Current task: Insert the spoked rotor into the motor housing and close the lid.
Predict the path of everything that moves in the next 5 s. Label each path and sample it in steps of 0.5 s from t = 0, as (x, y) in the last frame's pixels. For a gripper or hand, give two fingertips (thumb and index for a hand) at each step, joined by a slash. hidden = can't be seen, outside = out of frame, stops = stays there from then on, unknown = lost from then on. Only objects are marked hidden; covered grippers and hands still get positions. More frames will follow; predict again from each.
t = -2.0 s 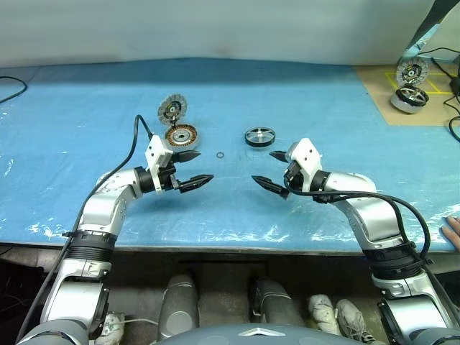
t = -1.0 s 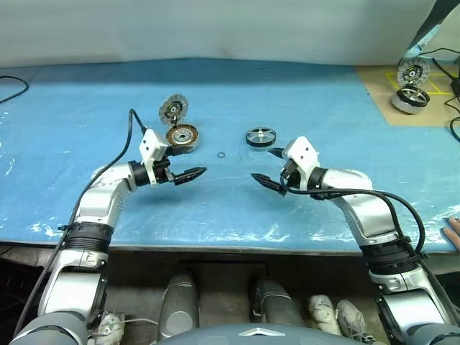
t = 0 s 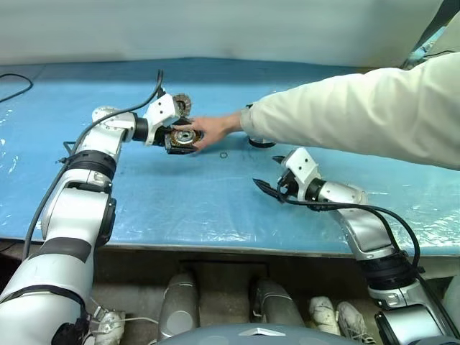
motor housing with copper windings: (185, 138) (229, 123) (230, 121) (229, 121) (227, 120) (234, 120) (239, 121) (236, 131) (235, 148) (232, 148) (229, 147)
round gray motor lid: (178, 109) (223, 93) (226, 93) (225, 92) (223, 92) (230, 92) (236, 92) (234, 101) (229, 119) (227, 118) (224, 117)
spoked rotor with black rim: (262, 137) (263, 137) (261, 137) (260, 138) hidden (264, 137) (280, 139) (278, 141) (277, 140) (275, 140) (273, 140)
left gripper: (190, 121)/(198, 149) (191, 124)/(198, 149) (185, 127)/(196, 149) (184, 141)/(199, 160) (177, 152)/(193, 168) (180, 117)/(201, 135) (224, 106)/(236, 129) (231, 117)/(241, 141) (211, 112)/(220, 136) (195, 133)/(203, 155) (192, 147)/(203, 168)
right gripper: (272, 157)/(252, 179) (272, 158)/(252, 180) (271, 132)/(252, 155) (234, 109)/(222, 125) (233, 117)/(219, 133) (234, 111)/(222, 125) (316, 146)/(296, 152) (321, 172)/(301, 175) (300, 136)/(275, 150) (254, 122)/(239, 148) (238, 141)/(233, 164)
human hand: (193, 147)/(173, 127) (235, 133)/(221, 113) outside outside outside outside (331, 121)/(318, 106) (244, 125)/(239, 112) (268, 115)/(264, 112) outside outside

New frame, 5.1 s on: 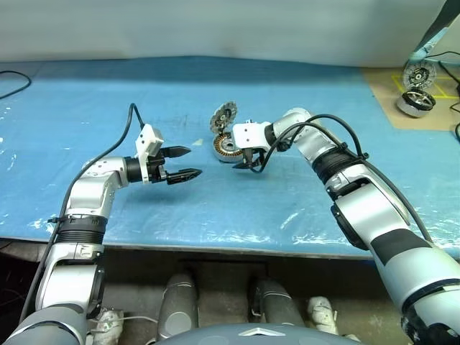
motor housing with copper windings: (229, 147) (227, 147) (227, 147) (236, 150) (245, 158) (240, 179) (239, 181) (240, 182) (244, 182) stops
round gray motor lid: (224, 117) (222, 117) (224, 116) (234, 118) (242, 125) (239, 147) (236, 152) (238, 151) (241, 151) stops
left gripper: (192, 150)/(203, 171) (192, 155)/(204, 176) (193, 159)/(206, 179) (196, 160)/(209, 180) (200, 161)/(212, 180) (203, 163)/(214, 184) (203, 164)/(215, 184) (206, 158)/(218, 177) (216, 146)/(230, 164) (222, 153)/(232, 167) (220, 151)/(230, 166)
right gripper: (235, 144)/(232, 167) (234, 147)/(234, 169) (229, 147)/(228, 162) (238, 148)/(239, 165) (245, 156)/(250, 173) (242, 177)/(246, 197) (242, 173)/(244, 200) (259, 164)/(251, 194) (298, 165)/(280, 188) (310, 167)/(287, 187) (308, 167)/(285, 187)

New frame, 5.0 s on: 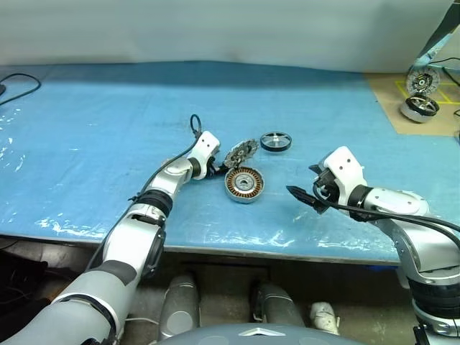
small metal washer: hidden hidden hidden (236, 182) (253, 183) (247, 184) (248, 181) (248, 181) (246, 182) (245, 182) (243, 180)
left gripper: (220, 151)/(230, 166) (225, 159)/(231, 171) (231, 168)/(233, 178) (236, 177)/(236, 186) (254, 181)/(254, 185) (249, 182)/(249, 186) (249, 175)/(250, 183) (247, 171)/(251, 186) (244, 169)/(250, 190) (241, 166)/(248, 190) (231, 161)/(235, 182)
right gripper: (308, 167)/(285, 187) (305, 167)/(283, 186) (303, 167)/(282, 187) (301, 167)/(280, 187) (305, 173)/(285, 193) (294, 179)/(275, 201) (287, 177)/(270, 201) (291, 177)/(272, 200) (295, 178)/(276, 200) (296, 177)/(278, 198) (281, 172)/(270, 187)

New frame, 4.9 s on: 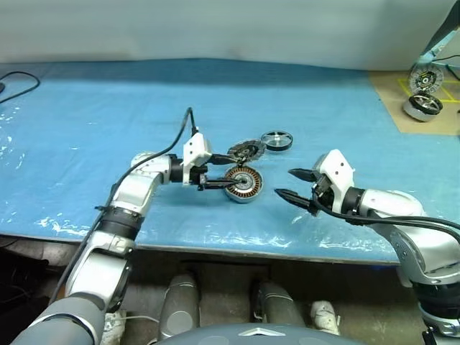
spoked rotor with black rim: (277, 140) (276, 140) (277, 140) (272, 142) (271, 140) (270, 139) (272, 139) (272, 140) (272, 140) (275, 143) (280, 151)
left gripper: (238, 160)/(241, 182) (204, 166)/(210, 183) (202, 165)/(210, 182) (208, 167)/(216, 183) (211, 166)/(219, 182) (214, 165)/(221, 181) (210, 169)/(219, 185) (209, 170)/(218, 186) (210, 170)/(219, 187) (211, 168)/(219, 184) (211, 166)/(219, 183)
right gripper: (287, 171)/(274, 190) (254, 175)/(254, 178) (239, 179)/(239, 183) (236, 180)/(236, 183) (255, 148)/(253, 156) (279, 109)/(274, 124) (271, 128)/(263, 136) (270, 133)/(261, 141) (272, 138)/(267, 143) (275, 140)/(270, 147) (281, 148)/(277, 156)

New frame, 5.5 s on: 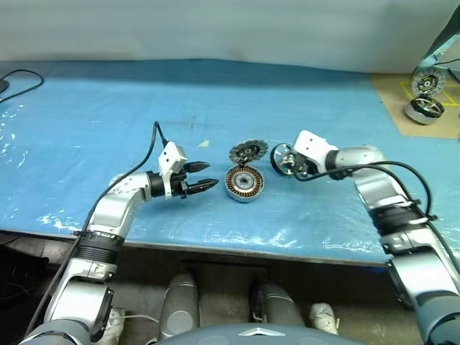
spoked rotor with black rim: (285, 160) (285, 175) (259, 175) (249, 175) (247, 177) (244, 179) (242, 180) (243, 181) (244, 181) stops
left gripper: (211, 165)/(219, 181) (213, 162)/(220, 178) (212, 170)/(215, 189) (211, 176)/(214, 196) (211, 174)/(215, 194) (212, 172)/(217, 192) (212, 171)/(218, 190) (212, 170)/(217, 189) (208, 165)/(216, 183) (214, 132)/(216, 138) (244, 133)/(245, 136)
right gripper: (287, 156)/(284, 165) (289, 169)/(285, 181) (266, 169)/(260, 181) (257, 167)/(252, 179) (255, 164)/(250, 179) (254, 161)/(248, 179) (251, 160)/(245, 174) (244, 168)/(240, 176) (237, 174)/(236, 178) (262, 172)/(262, 175) (277, 176)/(277, 179)

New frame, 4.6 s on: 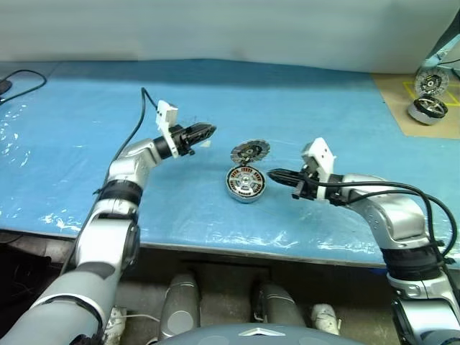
round gray motor lid: (250, 152) (252, 152) (256, 172) (256, 180) (254, 179) (251, 180) (248, 180) (243, 178) (239, 178) stops
left gripper: (215, 126)/(216, 129) (251, 135)/(252, 138) (255, 165)/(255, 168) (254, 180)/(253, 183) (212, 188)/(212, 191) (208, 197)/(208, 200) (207, 194)/(207, 197) (210, 193)/(210, 196) (211, 192)/(211, 195) stops
right gripper: (267, 172)/(267, 175) (280, 178)/(279, 180) (290, 180)/(289, 183) (291, 171)/(290, 174) (259, 160)/(244, 185) (252, 161)/(240, 184) (250, 166)/(241, 187) (245, 165)/(235, 184) (240, 163)/(230, 182) stops

